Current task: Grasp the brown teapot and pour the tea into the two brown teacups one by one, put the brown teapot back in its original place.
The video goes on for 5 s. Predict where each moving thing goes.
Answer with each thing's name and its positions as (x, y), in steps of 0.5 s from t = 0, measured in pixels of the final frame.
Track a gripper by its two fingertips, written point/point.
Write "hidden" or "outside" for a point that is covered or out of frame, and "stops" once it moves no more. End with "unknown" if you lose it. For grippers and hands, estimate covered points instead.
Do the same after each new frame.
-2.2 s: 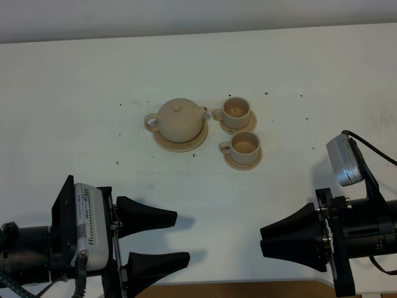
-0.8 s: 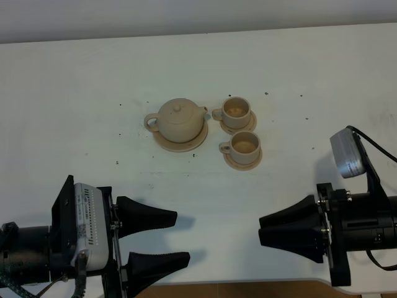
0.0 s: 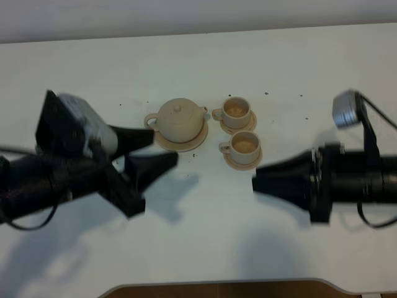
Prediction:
left gripper: (153, 137)/(177, 159) (131, 83)/(160, 96) (153, 78)/(173, 99) (176, 68)/(187, 96) (183, 62)/(192, 89) (183, 64)/(188, 92) (182, 68)/(183, 96) (180, 71)/(179, 100) (175, 84)/(169, 111) (145, 109)/(135, 130) (150, 112)/(139, 132)
right gripper: (256, 172)/(252, 184) (272, 165)/(276, 176) outside outside outside outside outside outside outside outside outside

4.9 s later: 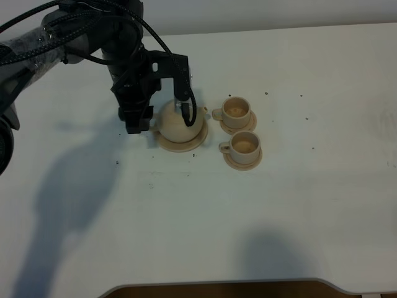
brown teapot: (178, 120) (178, 120) (178, 120) (180, 120) (180, 120) (180, 119) (180, 118) (185, 118) (199, 117) (209, 116) (206, 114)
left gripper: (148, 112)/(138, 132) (155, 113)/(143, 132) (157, 115)/(146, 134) (157, 117)/(147, 134) (157, 118)/(147, 133) (155, 118)/(146, 132) (154, 118)/(145, 130) (159, 116)/(150, 128) (171, 113)/(161, 125) (182, 109)/(170, 123) (181, 105)/(168, 120)

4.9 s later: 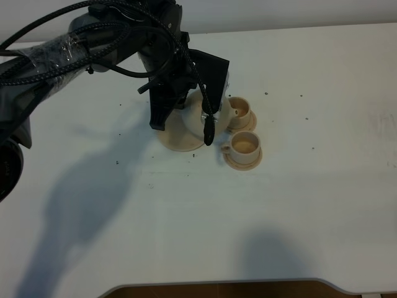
brown teapot: (205, 114) (208, 114) (206, 115) (205, 115) (203, 113) (209, 113) (214, 115) (214, 113) (213, 112) stops
left gripper: (180, 106)/(167, 120) (184, 103)/(171, 119) (183, 103)/(171, 118) (183, 102)/(172, 117) (182, 98)/(169, 113) (189, 97)/(176, 112) (195, 97)/(183, 111) (196, 94)/(185, 108) (197, 93)/(186, 106) (200, 92)/(189, 104) (203, 90)/(192, 102)

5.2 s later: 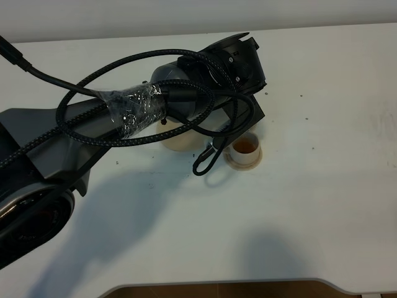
brown teapot: (216, 111) (217, 110) (217, 110) (218, 110) (219, 110) (221, 110) (221, 110) (221, 112) (217, 116) (214, 132) (212, 128)
left gripper: (203, 89)/(192, 101) (204, 89)/(193, 100) (206, 88)/(195, 99) (207, 87)/(197, 97) (209, 87)/(199, 97) (212, 87)/(201, 97) (212, 86)/(202, 96) (211, 88)/(201, 99) (200, 97)/(188, 110) (192, 121)/(183, 136) (187, 123)/(182, 140)

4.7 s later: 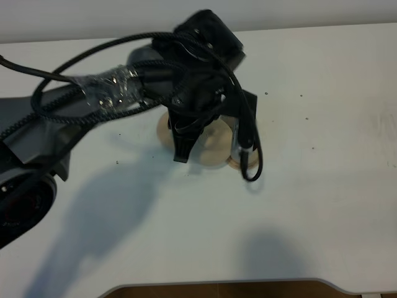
brown teapot: (213, 141) (211, 117) (210, 93) (209, 81) (205, 82) (207, 85) (210, 85) (211, 85) (214, 86) (214, 86) hidden
left gripper: (189, 133)/(182, 150) (186, 115)/(182, 132) (185, 95)/(183, 112) (186, 82)/(183, 99) (185, 78)/(178, 94) (190, 74)/(181, 88) (195, 70)/(186, 83) (200, 66)/(191, 78) (206, 65)/(196, 75) (208, 63)/(198, 73) (211, 62)/(201, 70)

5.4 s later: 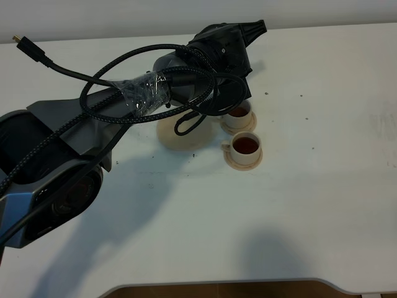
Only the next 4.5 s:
left gripper: (214, 60)/(203, 68) (215, 60)/(204, 67) (217, 60)/(206, 66) (220, 61)/(209, 67) (221, 61)/(210, 67) (222, 61)/(211, 67) (223, 62)/(211, 68) (225, 61)/(213, 66) (224, 62)/(212, 68) (215, 65)/(205, 74)

